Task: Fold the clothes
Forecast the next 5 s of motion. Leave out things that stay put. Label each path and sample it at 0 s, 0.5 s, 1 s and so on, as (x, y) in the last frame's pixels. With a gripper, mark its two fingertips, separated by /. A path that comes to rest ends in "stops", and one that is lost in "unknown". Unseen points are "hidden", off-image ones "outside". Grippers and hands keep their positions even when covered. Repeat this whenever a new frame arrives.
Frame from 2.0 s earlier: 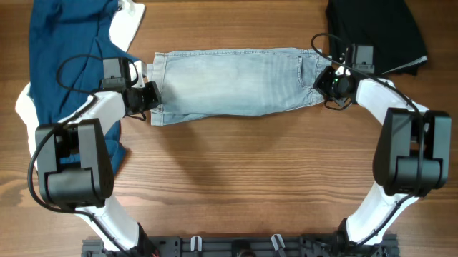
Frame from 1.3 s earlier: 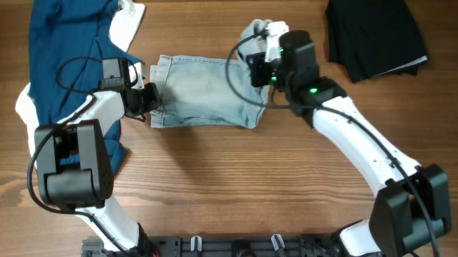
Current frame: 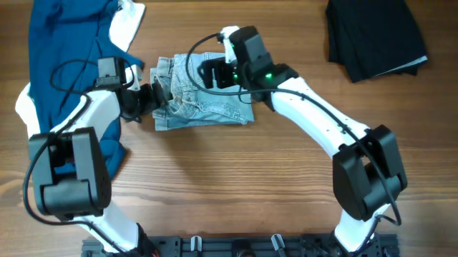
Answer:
light blue denim shorts: (201, 91) (201, 91) (208, 91) (223, 89) (227, 87) (224, 89) (246, 81) (281, 69) (303, 37) (370, 43) (384, 44)
robot's left gripper: (141, 110)/(166, 99) (129, 106)/(157, 93) (129, 104)/(158, 91) (129, 102)/(157, 89) (75, 118)/(98, 93) (60, 127)/(80, 99) stops
robot's right gripper: (201, 71)/(231, 65) (213, 81)/(242, 73) (232, 101)/(240, 98) (250, 63)/(275, 54) (187, 105)/(213, 89) (178, 115)/(199, 93) (209, 104)/(227, 92) (248, 79)/(250, 79) (286, 5)/(290, 4) (385, 2)/(389, 4) (432, 24)/(433, 28)

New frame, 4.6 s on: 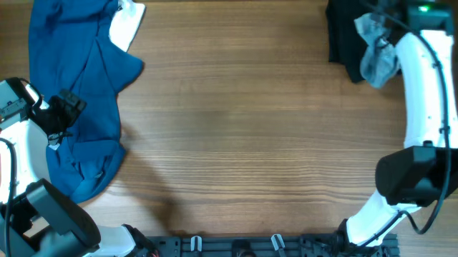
light blue denim shorts: (386, 46) (384, 44) (381, 41) (379, 39) stops
robot's right gripper: (403, 12)/(407, 14) (431, 23)/(432, 27) (403, 5)/(403, 9) outside (268, 2)/outside (269, 29)/(310, 20) (302, 18)/(348, 7) (304, 118)/(343, 108) (304, 137)/(341, 126) stops

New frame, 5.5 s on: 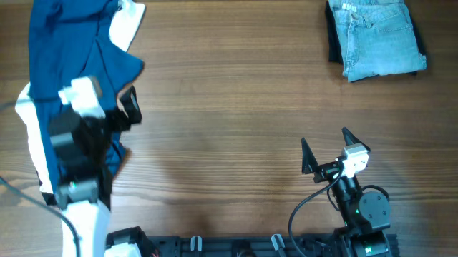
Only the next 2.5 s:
robot's left gripper: (95, 94)/(133, 89) (108, 127)/(147, 127) (117, 137)/(154, 138) stops

